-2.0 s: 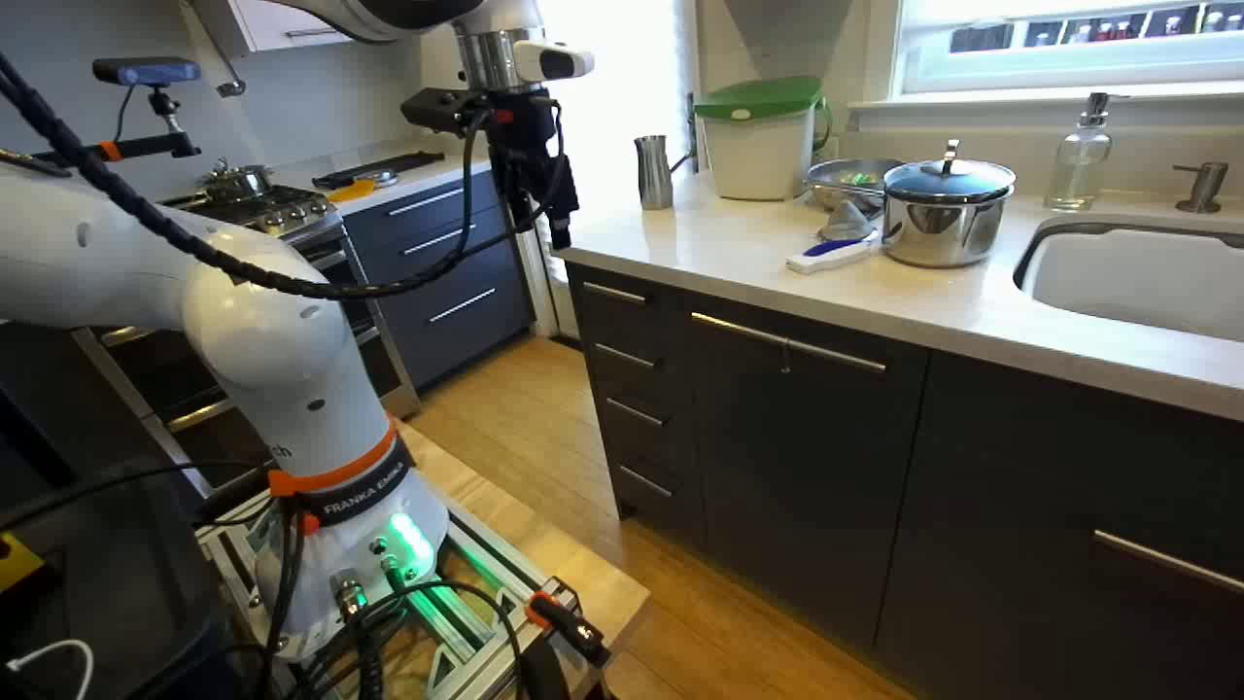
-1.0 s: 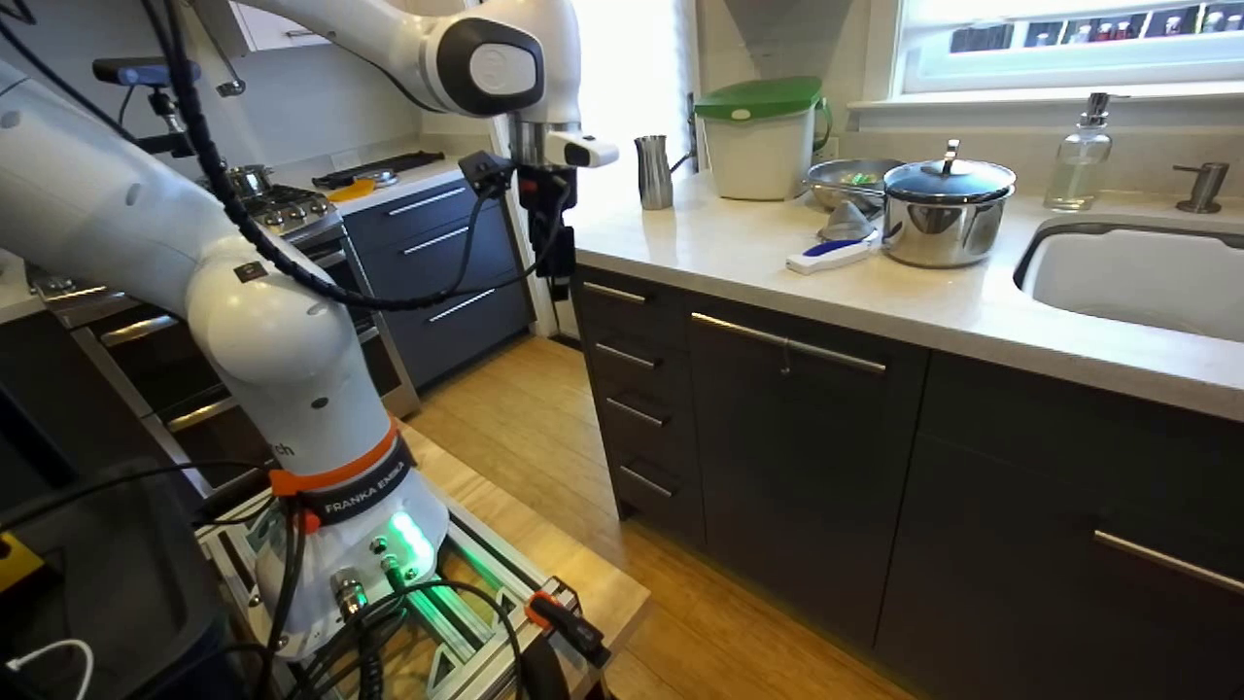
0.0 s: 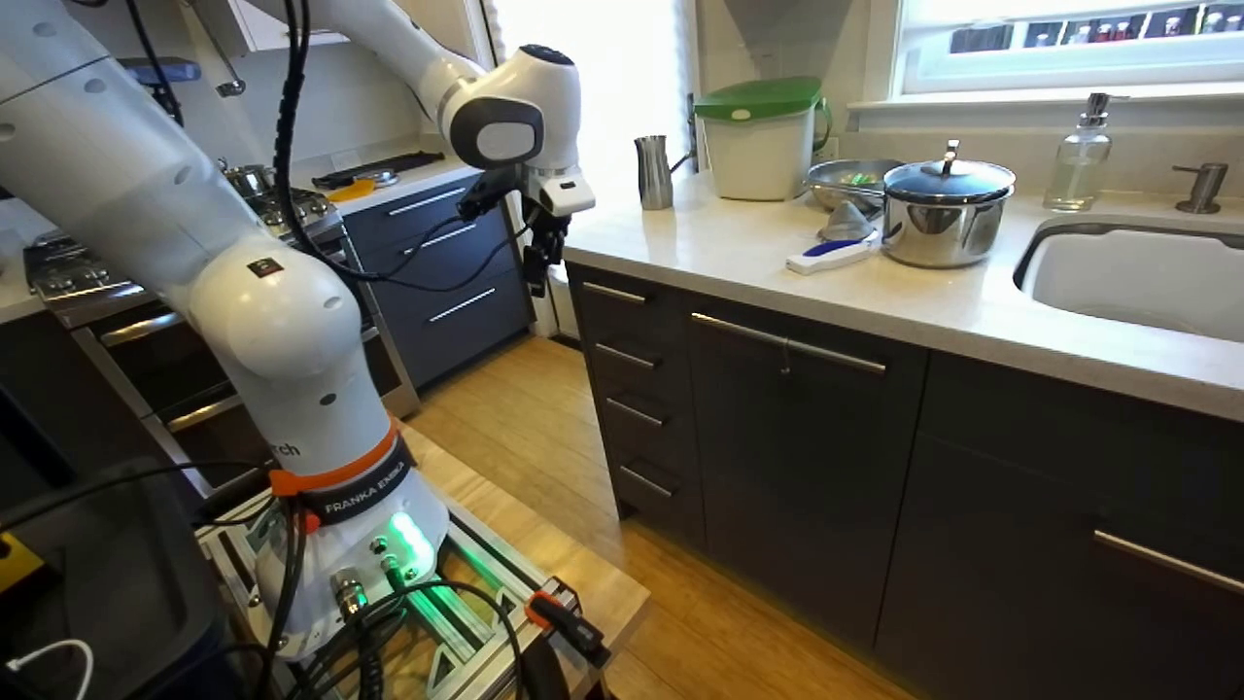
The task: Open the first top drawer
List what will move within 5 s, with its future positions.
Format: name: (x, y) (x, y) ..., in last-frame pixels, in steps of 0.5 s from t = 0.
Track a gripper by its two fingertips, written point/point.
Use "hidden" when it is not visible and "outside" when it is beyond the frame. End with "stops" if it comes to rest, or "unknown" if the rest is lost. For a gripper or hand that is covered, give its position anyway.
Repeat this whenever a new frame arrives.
gripper: (540, 296)/(555, 267) (568, 347)/(593, 318) (588, 332)/(610, 299) (588, 328)/(606, 291) (591, 330)/(606, 292) (599, 317)/(612, 279) (606, 318)/(617, 281) (600, 323)/(611, 286) (583, 345)/(594, 308) (582, 329)/(588, 291) (590, 324)/(596, 285)

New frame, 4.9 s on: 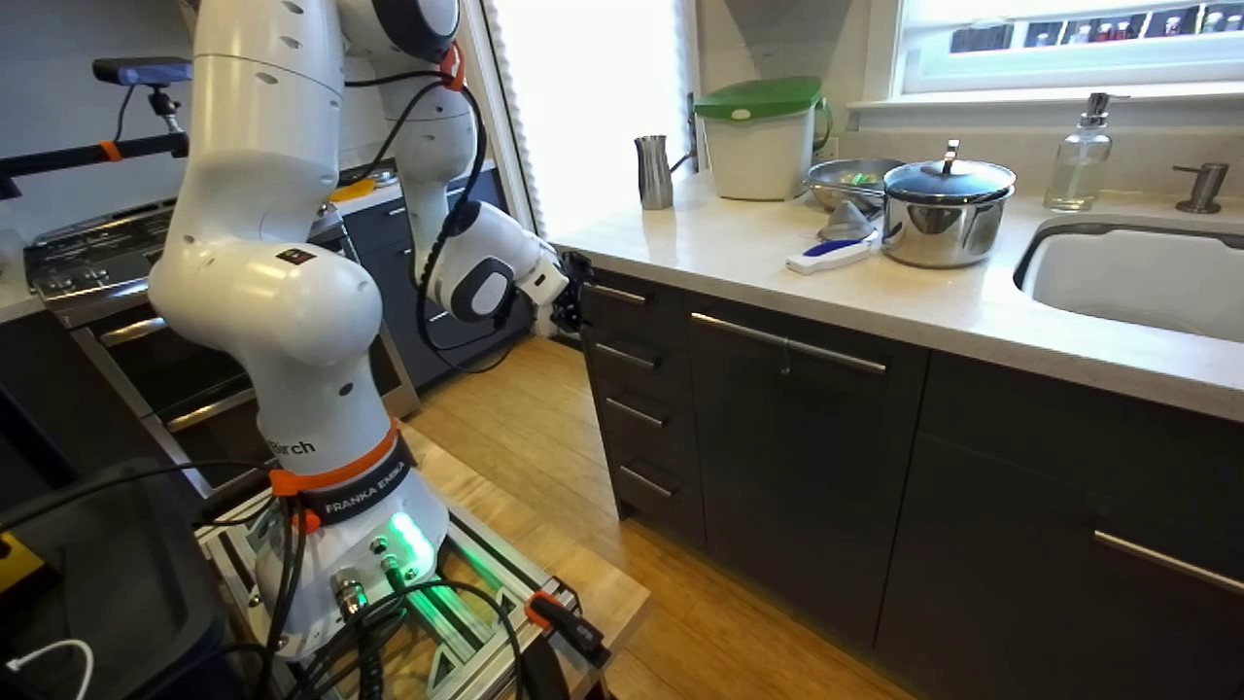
dark wooden drawer with metal handle: (626, 309) (626, 309) (626, 309) (626, 311) (626, 313) (624, 315) (618, 325) (616, 325) (608, 327) stops
gripper: (589, 324)/(594, 285) (605, 324)/(611, 285) (608, 327)/(615, 289) (601, 328)/(612, 291) (594, 330)/(609, 293) (581, 331)/(601, 296) (549, 352)/(576, 320) (562, 356)/(596, 327) (552, 370)/(586, 338) (546, 377)/(574, 341) (542, 370)/(568, 333)

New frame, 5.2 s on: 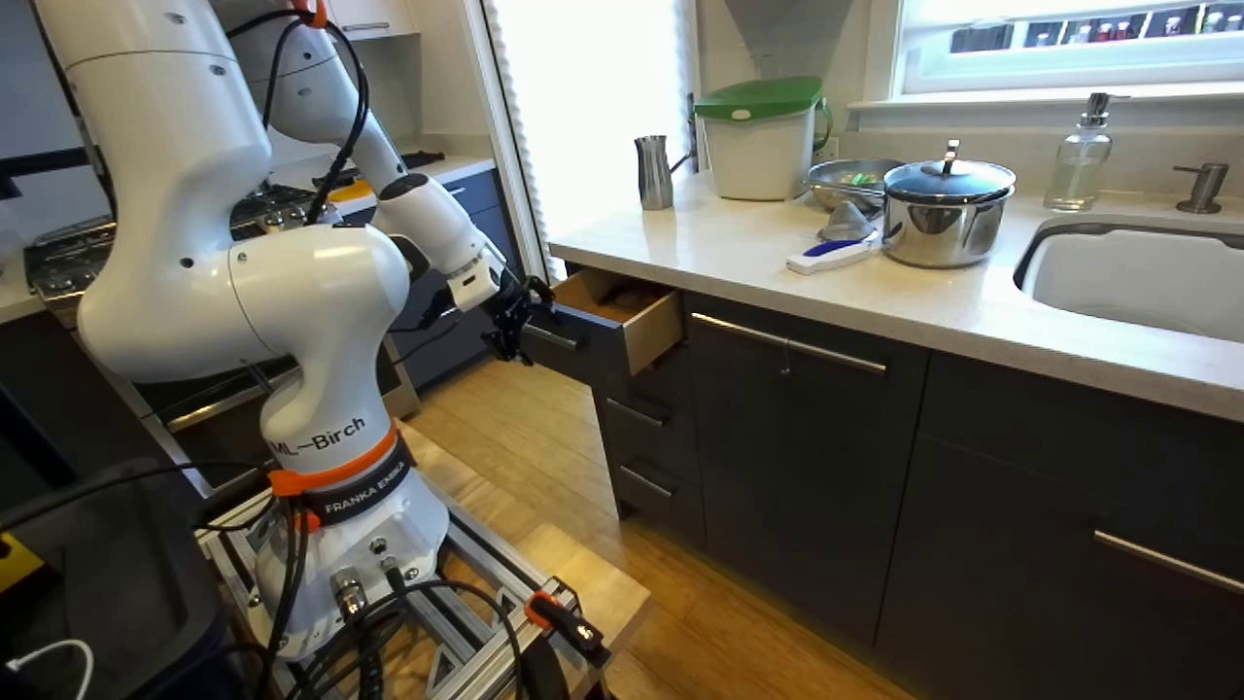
dark wooden drawer with metal handle: (603, 331) (601, 331) (601, 331) (599, 333) (596, 334) (599, 333) (602, 331) (597, 333) (588, 338) (581, 342) (574, 346)
gripper: (530, 362)/(554, 326) (514, 330)/(536, 290) (554, 308)/(575, 267) (559, 360)/(584, 325) (558, 367)/(582, 334) (569, 353)/(590, 316) (564, 341)/(583, 303) (561, 360)/(581, 323) (560, 363)/(580, 326) (567, 367)/(588, 329) (572, 345)/(599, 311)

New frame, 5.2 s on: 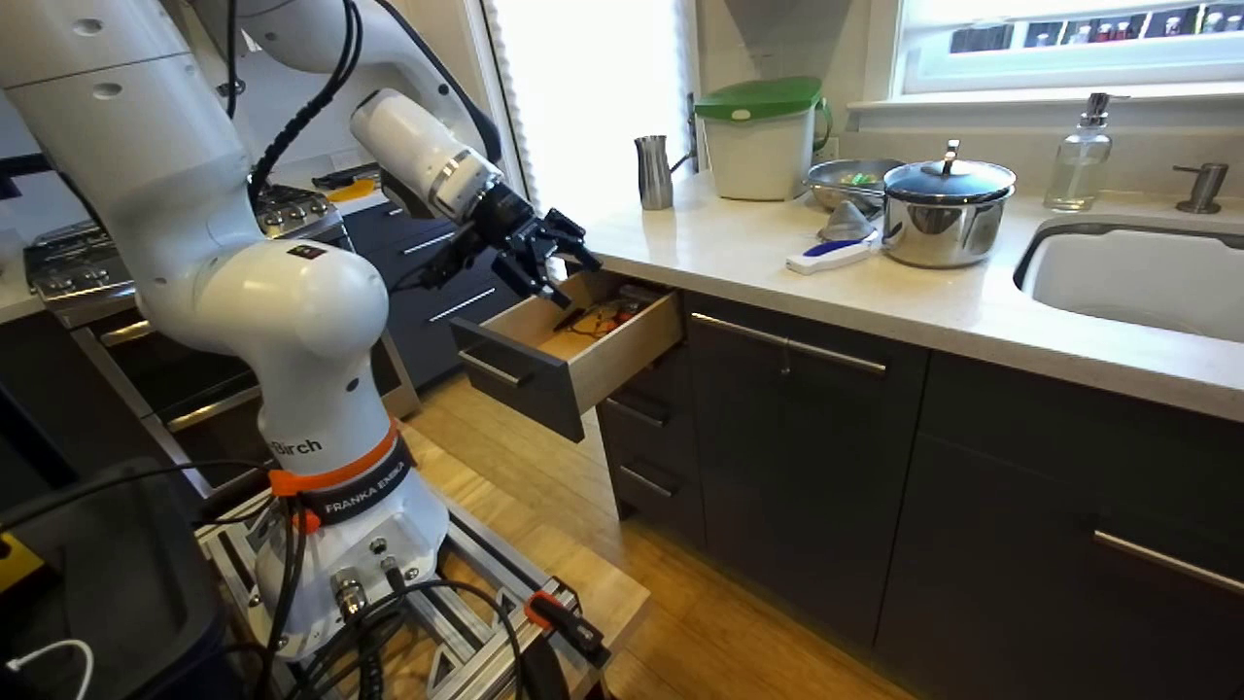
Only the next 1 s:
gripper: (572, 302)/(598, 269) (583, 263)/(599, 228) (593, 270)/(592, 242)

